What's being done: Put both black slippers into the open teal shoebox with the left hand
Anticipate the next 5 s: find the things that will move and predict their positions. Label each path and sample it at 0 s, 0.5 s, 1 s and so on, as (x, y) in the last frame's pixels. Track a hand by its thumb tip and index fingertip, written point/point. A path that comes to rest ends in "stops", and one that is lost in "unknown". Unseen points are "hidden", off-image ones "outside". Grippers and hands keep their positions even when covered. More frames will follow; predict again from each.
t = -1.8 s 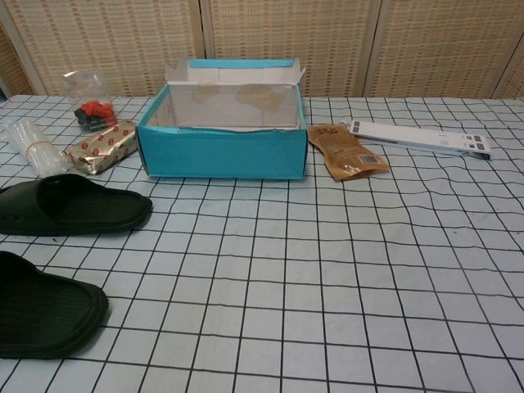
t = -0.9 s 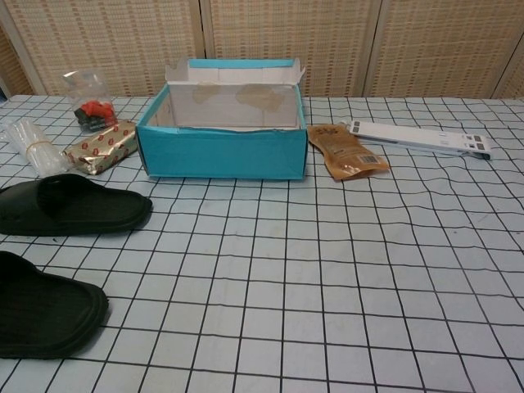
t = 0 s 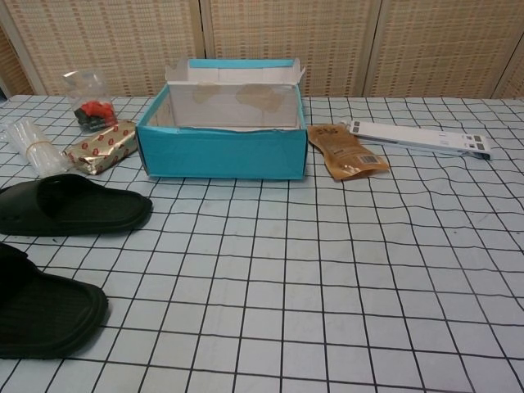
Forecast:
black slipper: (29, 308) (30, 309) (29, 308) (22, 291) (22, 217) (89, 139) (169, 99) (217, 89) (215, 102) (208, 114) (211, 133)
teal shoebox: (224, 125) (224, 125) (224, 125) (224, 125) (224, 125) (224, 125) (224, 125) (224, 125) (214, 125) (207, 126) (208, 129)
left robot hand: (0, 311)/(26, 255) (0, 310)/(27, 265) (0, 307)/(21, 271) (0, 303)/(11, 269) outside (54, 151)/(82, 105) (133, 113)/(155, 78) (191, 98)/(209, 71) (195, 109)/(211, 87) (191, 123)/(206, 105) (200, 141)/(217, 126)

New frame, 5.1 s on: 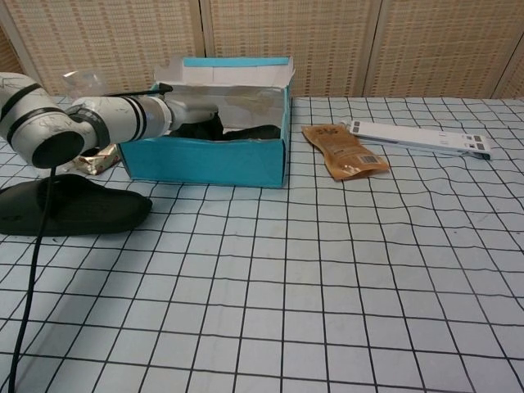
black slipper: (211, 137) (231, 138) (243, 137) stops
black slipper: (67, 207) (67, 207) (67, 207) (67, 207) (67, 207) (67, 207) (66, 208) (68, 207) (60, 145) (108, 86) (171, 77)
teal shoebox: (209, 129) (222, 130) (231, 130) stops
left robot hand: (202, 145)/(219, 131) (220, 145)/(245, 124) (226, 135)/(258, 90) (223, 117)/(253, 63) (114, 165)/(156, 103) (34, 214)/(87, 158) (30, 230)/(87, 173) (34, 228)/(85, 185) (22, 160)/(72, 123) (73, 98)/(110, 64) (148, 85)/(172, 58)

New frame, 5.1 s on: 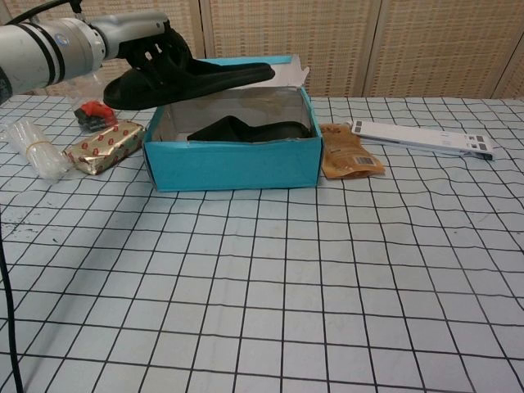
black slipper: (246, 137) (246, 137) (246, 138) (233, 141) (209, 153) (205, 163) (208, 168) (209, 167) stops
black slipper: (180, 79) (223, 98) (233, 108) (221, 121) (205, 138) (201, 149) (206, 151) (206, 130) stops
teal shoebox: (233, 130) (233, 130) (234, 130) (222, 131) (200, 139) (196, 150) (199, 156) stops
left robot hand: (161, 87)/(183, 62) (207, 101)/(224, 81) (219, 112)/(235, 93) (208, 133)/(223, 115) (198, 146)/(212, 130) (193, 151)/(211, 139) (193, 156)/(230, 126) (187, 136)/(229, 102) (183, 141)/(219, 98) (190, 126)/(220, 78) (189, 131)/(216, 87)

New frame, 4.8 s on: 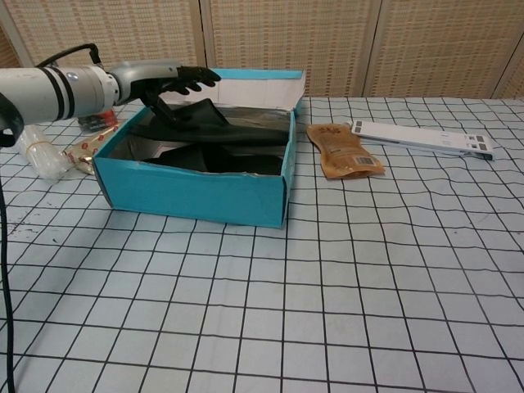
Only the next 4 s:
black slipper: (209, 165) (214, 163) (215, 159) (205, 151) (205, 152) (220, 157) (230, 160) stops
black slipper: (207, 128) (206, 132) (201, 135) (190, 133) (191, 134) (206, 134) (216, 133) stops
teal shoebox: (201, 155) (204, 152) (203, 147) (196, 140) (196, 141) (210, 146) (220, 149) stops
left robot hand: (190, 129)/(220, 79) (188, 134)/(209, 97) (183, 139)/(198, 112) (172, 146)/(189, 117) (172, 148)/(193, 119) (181, 147)/(208, 103) (191, 111)/(207, 53) (120, 133)/(147, 66) outside

